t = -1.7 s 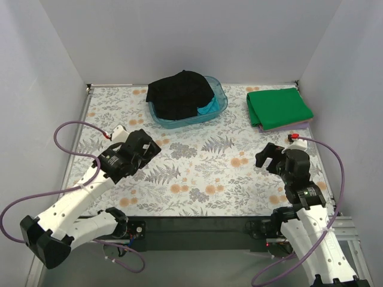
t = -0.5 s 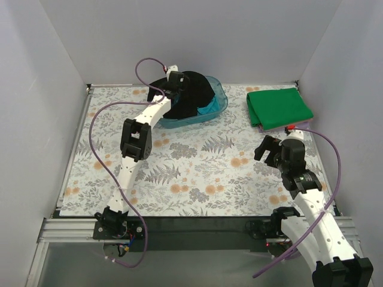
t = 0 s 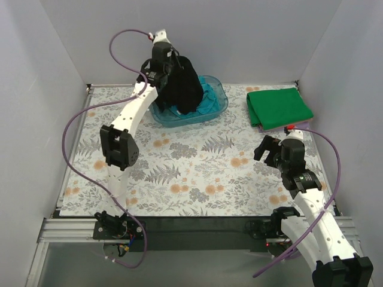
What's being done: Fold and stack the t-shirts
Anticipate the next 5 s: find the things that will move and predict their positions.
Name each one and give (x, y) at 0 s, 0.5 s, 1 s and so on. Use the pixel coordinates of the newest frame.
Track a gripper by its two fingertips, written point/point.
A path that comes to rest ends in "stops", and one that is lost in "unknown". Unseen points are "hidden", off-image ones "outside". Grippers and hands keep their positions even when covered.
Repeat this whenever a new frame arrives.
black t-shirt: (175, 85) (209, 110) (223, 146) (211, 178) (212, 178) (212, 178) (213, 177) (222, 164) (216, 143) (205, 152) (199, 175)
robot's left gripper: (179, 62)/(180, 62) (210, 56)/(210, 56) (185, 120)/(189, 118) (139, 169)/(154, 154) (160, 189)/(175, 178) (173, 184)/(177, 181) (167, 176)/(167, 176) (157, 138)/(157, 138) (105, 102)/(105, 102) (66, 107)/(66, 107) (118, 141)/(118, 141)
robot's right gripper: (256, 150)/(275, 155) (254, 147)/(274, 152) (258, 155)/(278, 161) (240, 171)/(259, 172) (239, 190)/(258, 195) (241, 193)/(259, 201) (244, 193)/(245, 194) (259, 153)/(259, 153) (298, 122)/(298, 123) (297, 126)/(297, 126) (257, 143)/(257, 143)

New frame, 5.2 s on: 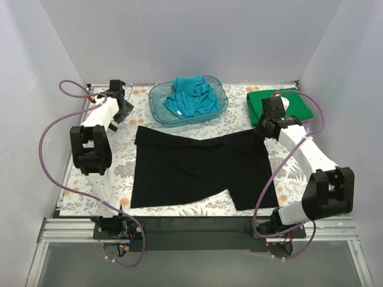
black t-shirt: (200, 170) (202, 169) (201, 167) (200, 160) (199, 159) (199, 159) (199, 159) (200, 159) (200, 159) (200, 159) (205, 142)
robot's left gripper: (116, 129)/(127, 115) (118, 153)/(130, 136) (148, 181)/(162, 167) (151, 156)/(163, 141) (127, 155)/(138, 138) (125, 187)/(135, 171) (130, 185)/(135, 177) (134, 178)/(134, 178) (134, 173)/(134, 173) (133, 170)/(133, 170) (116, 126)/(116, 126)
robot's right gripper: (257, 131)/(262, 133) (250, 143)/(269, 150) (235, 177)/(251, 183) (229, 162)/(246, 168) (241, 154)/(259, 161) (250, 164)/(269, 173) (252, 169)/(270, 178) (254, 173)/(273, 183) (255, 180)/(273, 190) (258, 179)/(260, 180) (271, 137)/(271, 137)

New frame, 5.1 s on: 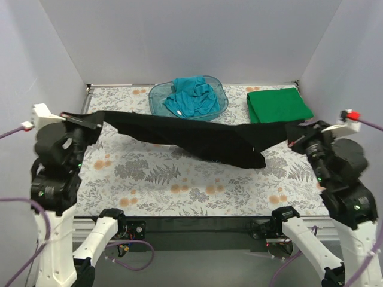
black t-shirt: (206, 138) (205, 152) (195, 175) (193, 187) (193, 185) (191, 190) (190, 196) (189, 198) (189, 198) (188, 192) (188, 174)
robot's left gripper: (101, 110)/(101, 110) (32, 99)/(32, 99) (85, 92)/(85, 92) (126, 127)/(126, 127) (128, 128)/(128, 128) (125, 138)/(125, 138) (124, 158)/(124, 158) (118, 170)/(128, 156) (125, 157)/(136, 142) (126, 158)/(136, 144) (120, 148)/(129, 134)
robot's right gripper: (287, 124)/(287, 124) outside (310, 81)/(310, 81) (252, 118)/(252, 118) (246, 116)/(246, 116) (250, 151)/(250, 151) (247, 189)/(247, 189) (241, 190)/(257, 197) (238, 167)/(256, 172) (231, 152)/(247, 155) (226, 127)/(241, 128)

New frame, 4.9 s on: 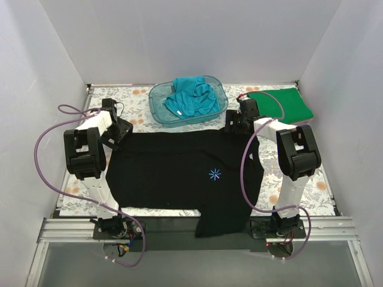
black t-shirt: (188, 175) (184, 169) (183, 169) (184, 169) (185, 167) (186, 166) stops
robot's left gripper: (121, 150)/(130, 135) (116, 140)/(125, 125) (114, 168)/(122, 150) (115, 185)/(121, 166) (116, 195)/(120, 176) (118, 202)/(121, 185) (117, 195)/(117, 194) (117, 192)/(117, 192) (117, 188)/(117, 188) stops
robot's right gripper: (225, 129)/(241, 130) (226, 119)/(243, 117) (225, 155)/(243, 154) (228, 141)/(244, 142) (227, 129)/(242, 130) (227, 128)/(242, 129) (228, 127)/(244, 129) (227, 132)/(245, 131) (217, 223)/(230, 208) (222, 227)/(230, 216) (225, 211)/(225, 211)

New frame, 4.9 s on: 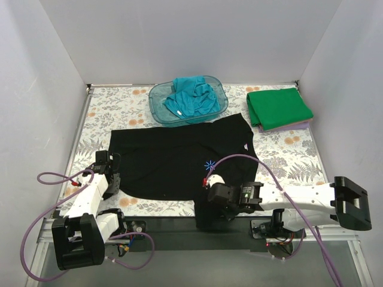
black t-shirt: (187, 165) (185, 159) (184, 151) (184, 148) (184, 148) (184, 147) (184, 147) (183, 147) (183, 147) (184, 148) (189, 154)
robot's left gripper: (118, 188)/(118, 188) (119, 180)/(119, 180) (121, 164)/(121, 164) (121, 157)/(121, 157) (117, 154)/(121, 137) (108, 134)/(112, 116) (113, 155)/(119, 135) (112, 155)/(118, 135) (118, 153)/(125, 134) (133, 164)/(142, 147) (142, 183)/(152, 166)
robot's right gripper: (225, 213)/(225, 213) (224, 181)/(224, 181) (226, 149)/(226, 149) (224, 136)/(224, 136) (218, 128)/(223, 127) (217, 125)/(234, 123) (202, 154)/(217, 151) (187, 131)/(202, 128) (193, 139)/(209, 136) (215, 153)/(233, 153) (218, 144)/(236, 146)

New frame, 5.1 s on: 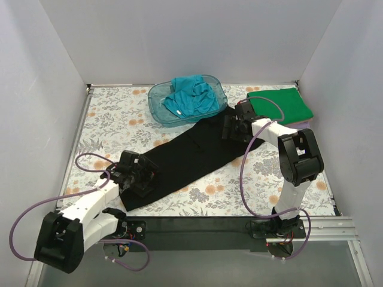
black t-shirt: (191, 156) (192, 163) (191, 166) (192, 165) (193, 164) (193, 164) (197, 161) (206, 154) (210, 151) (211, 148) (212, 147)
robot's left gripper: (154, 190)/(164, 173) (171, 207)/(186, 195) (140, 198)/(158, 186) (122, 187)/(130, 169) (126, 190)/(133, 175) (135, 180)/(135, 180) (139, 178)/(139, 178) (158, 165)/(158, 165) (175, 145)/(175, 145) (185, 138)/(185, 138) (181, 142)/(191, 130)
robot's right gripper: (224, 138)/(241, 141) (224, 132)/(241, 134) (224, 131)/(242, 132) (164, 199)/(178, 182) (148, 227)/(155, 206) (147, 229)/(149, 211) (154, 214)/(154, 213) (169, 197)/(169, 197) (190, 172)/(191, 171) (202, 162)/(203, 162) (212, 154)/(216, 153)

